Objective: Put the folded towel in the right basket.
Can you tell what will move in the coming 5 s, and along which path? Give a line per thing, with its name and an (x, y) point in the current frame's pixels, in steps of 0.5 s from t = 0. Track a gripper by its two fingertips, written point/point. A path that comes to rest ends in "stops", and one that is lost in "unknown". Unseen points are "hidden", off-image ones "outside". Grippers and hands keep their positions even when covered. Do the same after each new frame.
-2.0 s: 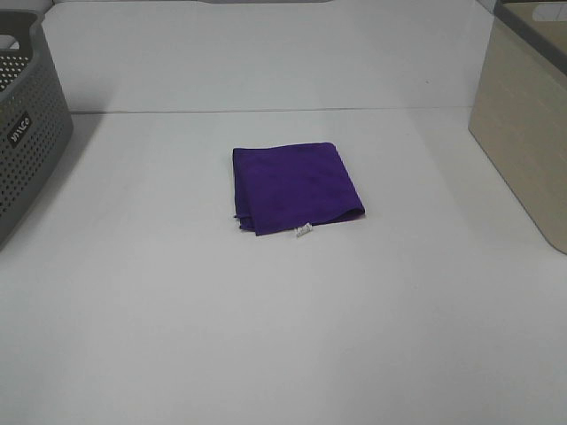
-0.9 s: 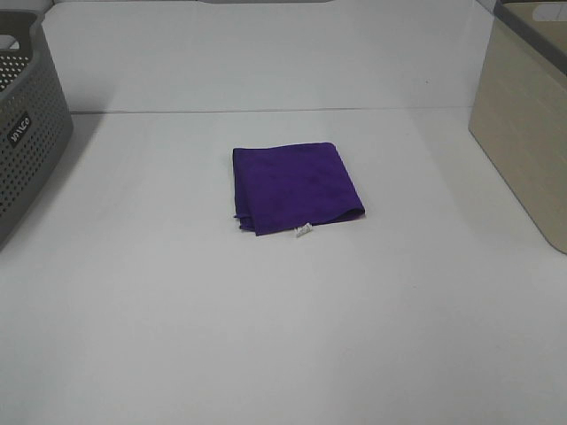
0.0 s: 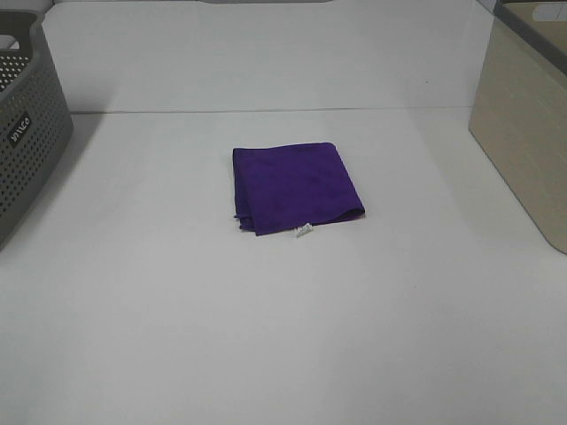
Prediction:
folded purple towel: (296, 187) (296, 187) (296, 187) (296, 187) (296, 187) (296, 187) (296, 187) (296, 187) (296, 187) (288, 187) (264, 188)
black robot gripper: outside outside outside outside outside outside outside (321, 169)/(375, 178) (322, 175)/(376, 184) (317, 185)/(361, 194) (295, 197)/(311, 198)

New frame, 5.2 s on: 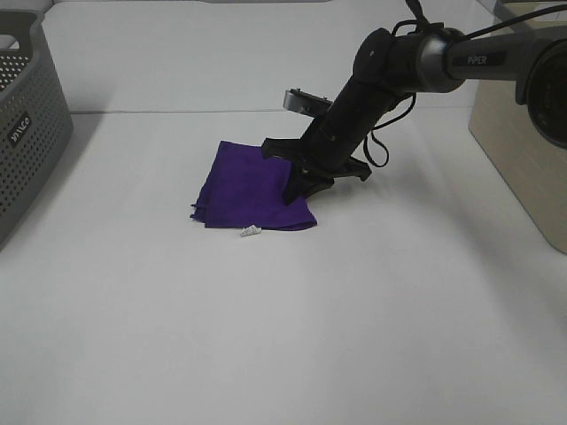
folded purple towel: (254, 189) (324, 101) hidden hidden hidden hidden hidden hidden hidden hidden hidden
black robot gripper: (286, 202)/(291, 200) (318, 71)/(322, 71) outside outside outside outside outside outside outside outside outside

